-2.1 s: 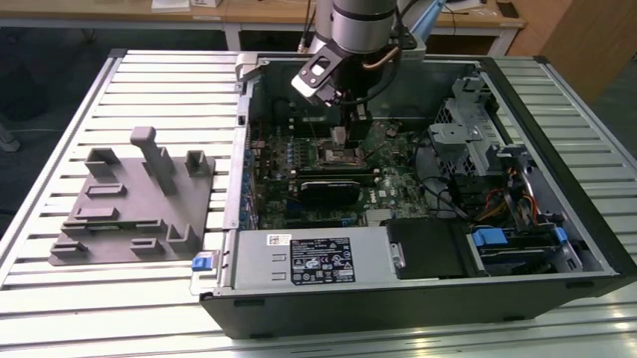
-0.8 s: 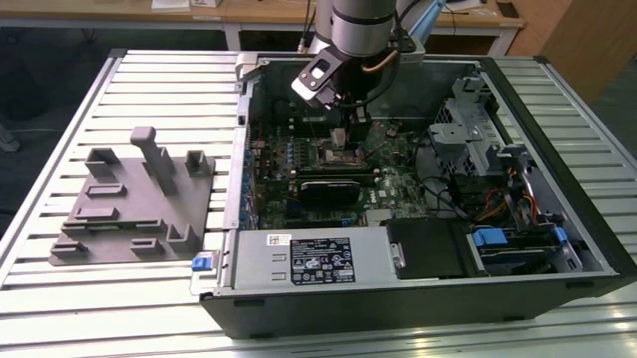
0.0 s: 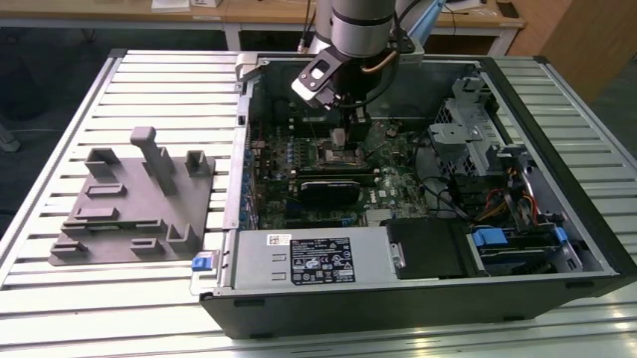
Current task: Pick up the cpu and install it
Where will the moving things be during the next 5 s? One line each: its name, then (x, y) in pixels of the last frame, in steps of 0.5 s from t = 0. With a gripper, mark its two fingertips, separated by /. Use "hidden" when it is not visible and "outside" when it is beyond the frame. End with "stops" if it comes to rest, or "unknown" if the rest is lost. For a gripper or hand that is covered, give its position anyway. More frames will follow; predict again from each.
silver square CPU: (344, 136) (344, 137) (344, 139) (343, 141) (342, 142) (341, 143) (340, 145) stops
gripper: (348, 154)/(344, 135) (348, 154)/(344, 136) (347, 156)/(343, 137) (346, 157)/(342, 139) (345, 158)/(341, 141) (345, 159)/(341, 141) (343, 161)/(340, 143) stops

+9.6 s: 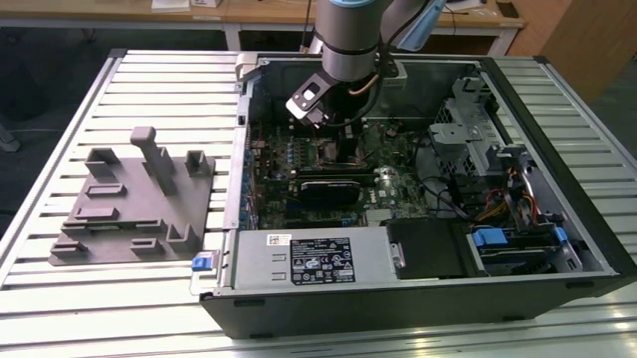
gripper: (340, 165)/(337, 145) (340, 164)/(337, 144) (339, 160)/(337, 148) (339, 155)/(338, 152) stops

